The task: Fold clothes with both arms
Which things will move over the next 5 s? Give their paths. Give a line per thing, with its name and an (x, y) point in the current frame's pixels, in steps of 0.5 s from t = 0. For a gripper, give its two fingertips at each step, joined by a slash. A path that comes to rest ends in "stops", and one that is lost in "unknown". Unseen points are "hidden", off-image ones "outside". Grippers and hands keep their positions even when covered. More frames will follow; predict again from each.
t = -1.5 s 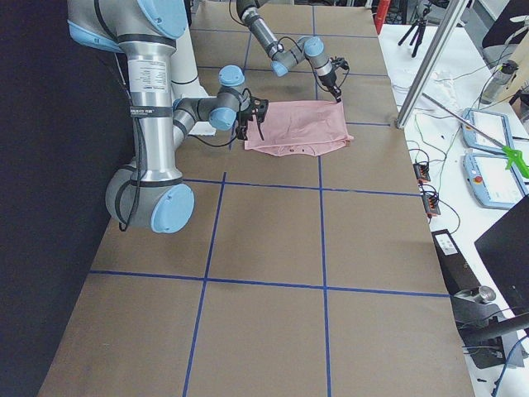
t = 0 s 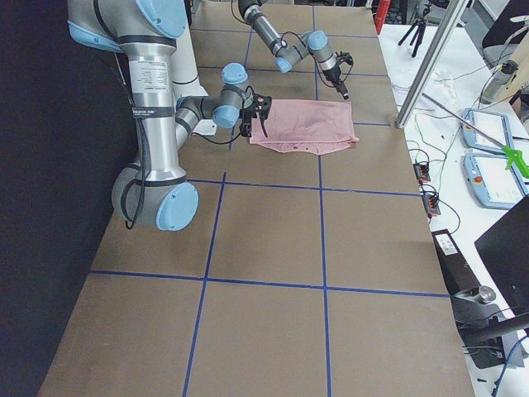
robot's left gripper: (342, 94)/(348, 100) (305, 81)/(312, 88) (261, 89)/(271, 96) (244, 96)/(254, 104) (246, 97)/(255, 105) (248, 97)/(257, 105) (249, 100)/(255, 105) (253, 102)/(253, 102) (253, 99)/(254, 99) stops
robot's right gripper: (254, 119)/(249, 136) (256, 119)/(251, 136) (258, 119)/(253, 137) (259, 119)/(254, 137) (260, 119)/(254, 137) (260, 119)/(254, 136) (261, 119)/(255, 136) (262, 118)/(256, 136) (264, 123)/(258, 140) (268, 125)/(258, 138) (265, 128)/(254, 140)

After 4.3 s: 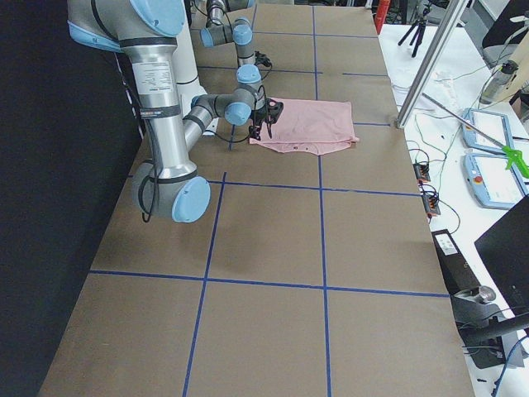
robot's left gripper: (253, 99)/(254, 99) (254, 98)/(254, 98) (255, 96)/(255, 96) (255, 96)/(255, 96) (255, 95)/(255, 96) (255, 95)/(255, 96) (255, 95)/(255, 95) (248, 89)/(249, 89) (236, 82)/(237, 83) (246, 83)/(246, 83) (268, 84)/(268, 84)
robot's right gripper: (267, 124)/(259, 139) (266, 127)/(256, 140) (263, 130)/(253, 142) (263, 134)/(253, 145) (262, 137)/(255, 144) (259, 139)/(259, 139) (260, 134)/(259, 135) (257, 126)/(257, 127) (248, 119)/(247, 120) (256, 120)/(255, 121) (277, 119)/(276, 120)

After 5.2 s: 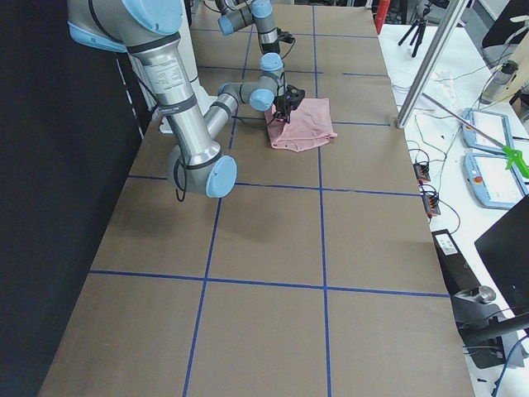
pink shirt: (300, 123) (304, 125) (308, 126) (310, 126) (312, 126) stops
robot's left gripper: (275, 82)/(276, 82) (299, 88)/(299, 88) (313, 88)/(313, 88) (331, 83)/(337, 84) (330, 78)/(340, 82) (334, 49)/(341, 54) (335, 7)/(336, 16) outside outside outside outside
robot's right gripper: (284, 119)/(284, 120) (304, 121)/(303, 122) (317, 125)/(316, 126) (346, 129)/(341, 135) (361, 128)/(351, 142) (375, 147)/(369, 164) (350, 180)/(352, 200) (311, 216)/(317, 242) (300, 231)/(304, 258) (294, 243)/(297, 272) (292, 258)/(295, 287)

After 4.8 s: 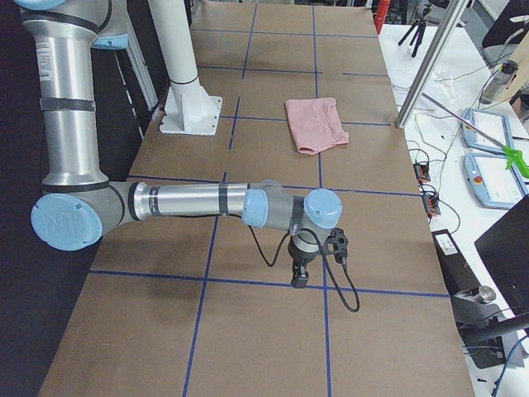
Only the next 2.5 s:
robot's right gripper: (292, 252)/(295, 281) (293, 261)/(296, 290) (299, 250)/(301, 278) (300, 243)/(301, 272) stops

